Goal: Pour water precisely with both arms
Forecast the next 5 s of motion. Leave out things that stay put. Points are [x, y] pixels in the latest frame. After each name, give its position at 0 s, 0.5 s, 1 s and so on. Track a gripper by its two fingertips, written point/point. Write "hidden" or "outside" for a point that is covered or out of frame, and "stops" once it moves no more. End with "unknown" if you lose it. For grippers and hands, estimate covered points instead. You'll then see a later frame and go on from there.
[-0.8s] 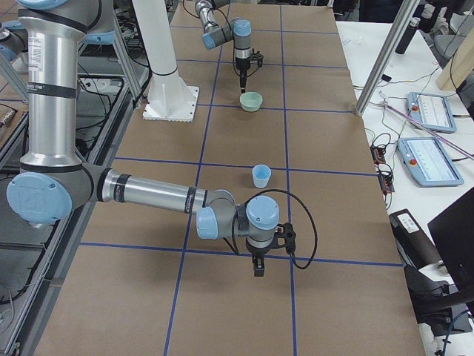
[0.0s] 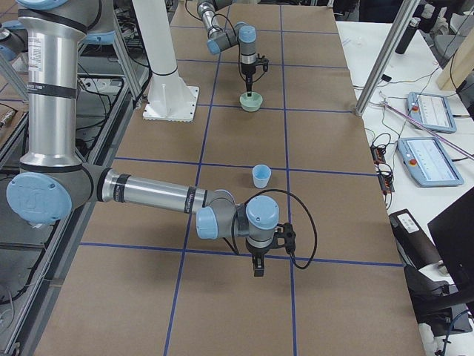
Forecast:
light green bowl: [251, 102] [253, 102] [256, 99] [262, 91] [265, 74] [268, 54] [270, 46] stops
robot's left gripper: [250, 92]/[249, 97] [252, 96]/[252, 98] [257, 94]/[257, 94] [263, 86]/[263, 86] [267, 71]/[267, 71] [271, 50]/[271, 50] [272, 40]/[272, 41] [274, 38]/[273, 38] [280, 28]/[276, 32] [287, 6]/[282, 11] outside

